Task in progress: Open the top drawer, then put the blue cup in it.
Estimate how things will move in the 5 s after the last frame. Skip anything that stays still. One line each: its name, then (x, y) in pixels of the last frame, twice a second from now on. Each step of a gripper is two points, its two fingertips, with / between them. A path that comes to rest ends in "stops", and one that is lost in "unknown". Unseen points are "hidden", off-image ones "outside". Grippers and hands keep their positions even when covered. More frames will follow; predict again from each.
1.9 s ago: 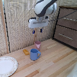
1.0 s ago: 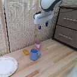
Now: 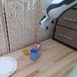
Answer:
gripper: (52, 24)/(47, 28) (54, 23)/(50, 29) (56, 22)/(52, 28) (59, 21)/(55, 27) (63, 19)/(60, 27) (69, 17)/(66, 25) (72, 16)/(69, 24) (74, 16)/(71, 23) (75, 17)/(72, 24) (74, 19)/(72, 25) (74, 19)/(73, 21)

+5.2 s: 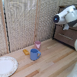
brown fabric drawer with metal handle: (68, 19) (66, 20) (65, 22) stops
gripper: (73, 20)/(72, 21) (68, 22)/(67, 23) (66, 23)/(66, 24) (63, 22)/(62, 26) (60, 24)/(57, 30) (56, 28)/(52, 34) (53, 32)/(49, 37) (52, 36)/(46, 40) (49, 39)/(43, 41) (46, 42)/(40, 43) (43, 45)/(36, 46)

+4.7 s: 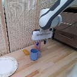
blue cup: (35, 55) (35, 55) (35, 55) (35, 54) (34, 54) (34, 54) (35, 52) (36, 43) (37, 33) (38, 22) (42, 10)
gripper: (45, 43)/(38, 44) (42, 45)/(35, 46) (40, 47)/(33, 48) (40, 50)/(34, 52) (40, 52)/(34, 54) (38, 52)/(36, 53) (38, 50)/(38, 50) (41, 41)/(40, 41) (41, 33)/(40, 33) (42, 22)/(41, 22) (46, 11)/(46, 11)

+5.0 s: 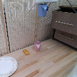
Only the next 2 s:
blue cup: (42, 10) (51, 1) (60, 0) (66, 0) hidden
gripper: (46, 11)/(46, 11) outside outside outside (75, 1)/(74, 1)

